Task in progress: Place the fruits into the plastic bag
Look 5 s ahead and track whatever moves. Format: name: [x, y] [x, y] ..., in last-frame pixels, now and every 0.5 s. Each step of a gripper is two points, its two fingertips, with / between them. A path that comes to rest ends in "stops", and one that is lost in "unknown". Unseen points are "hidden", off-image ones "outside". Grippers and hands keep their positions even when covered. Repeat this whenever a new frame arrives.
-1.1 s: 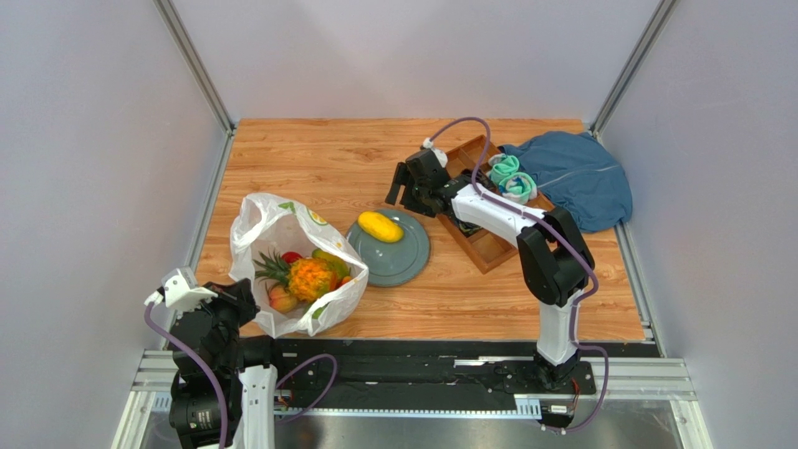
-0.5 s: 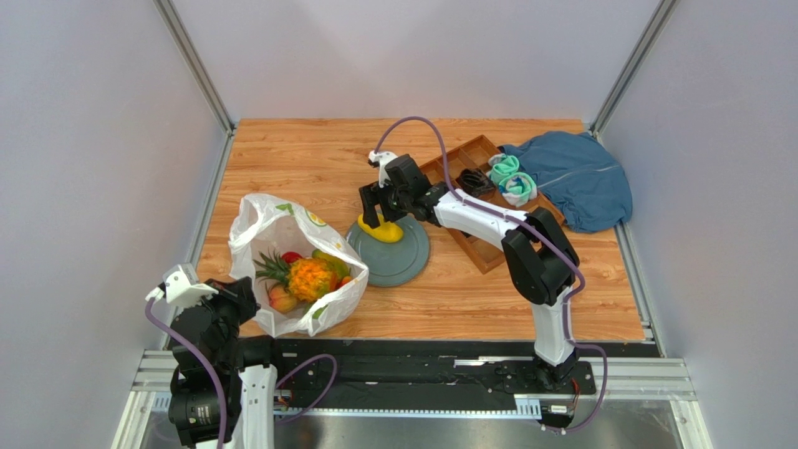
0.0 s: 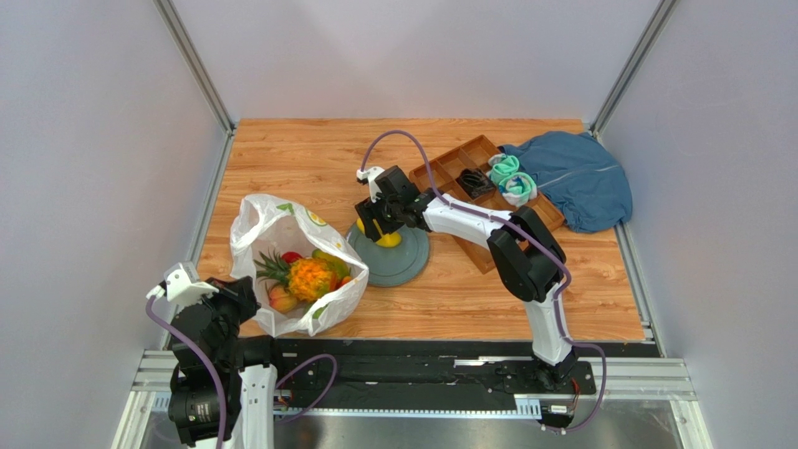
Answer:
yellow mango: [379, 231] [381, 226] [333, 209] [304, 254] [282, 252] [281, 262] [268, 266] stops
robot's left gripper: [247, 277]/[247, 277] [247, 277]/[247, 277] [248, 276]/[248, 276] [248, 276]/[248, 276] [248, 275]/[248, 275] [250, 275]/[250, 275] [250, 275]/[250, 275] [252, 273]/[252, 273] [252, 273]/[252, 273] [255, 272]/[257, 271] [224, 258]/[261, 245]
robot's right gripper: [368, 234]/[387, 222] [373, 230]/[388, 220] [339, 199]/[353, 182] [304, 269]/[315, 250] [276, 255]/[292, 239] [265, 254]/[290, 233] [269, 252]/[293, 228] [351, 277]/[368, 242] [346, 307]/[356, 268] [327, 294]/[328, 288] [324, 289]/[324, 288]

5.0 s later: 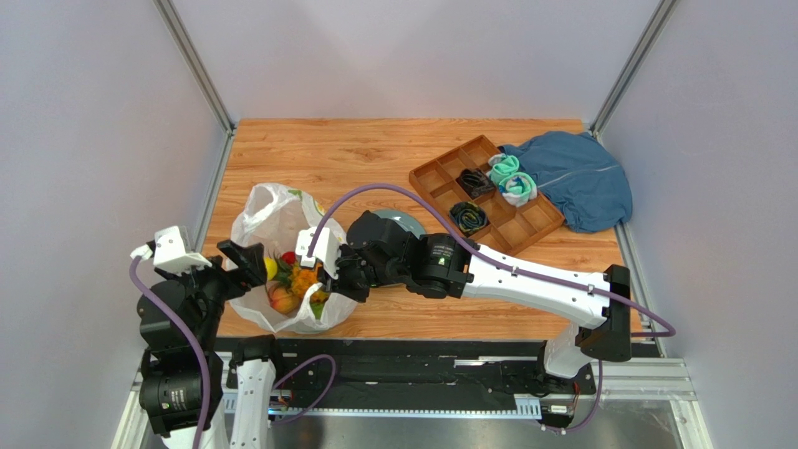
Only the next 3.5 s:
yellow mango: [264, 268] [261, 268] [254, 258] [253, 242] stops
white plastic bag: [292, 261] [289, 261] [284, 252] [282, 247] [283, 245] [282, 253] [282, 260] [280, 260]
orange pineapple: [301, 279] [301, 279] hidden [288, 252] [292, 254] stops
red apple: [289, 261] [289, 261] hidden hidden [291, 237] stops
robot's left gripper: [221, 255]/[260, 243] [226, 228]/[266, 223] [242, 197]/[242, 197] [215, 169]/[215, 169] [216, 184]/[230, 179] [192, 199]/[233, 183] [174, 236]/[219, 218] [177, 255]/[221, 234]
robot's right gripper: [323, 289]/[324, 288] [323, 288]/[323, 288] [288, 246]/[288, 246] [275, 220]/[275, 220] [291, 220]/[296, 208] [303, 236]/[321, 196] [399, 212]/[428, 190] [488, 205]/[524, 204]

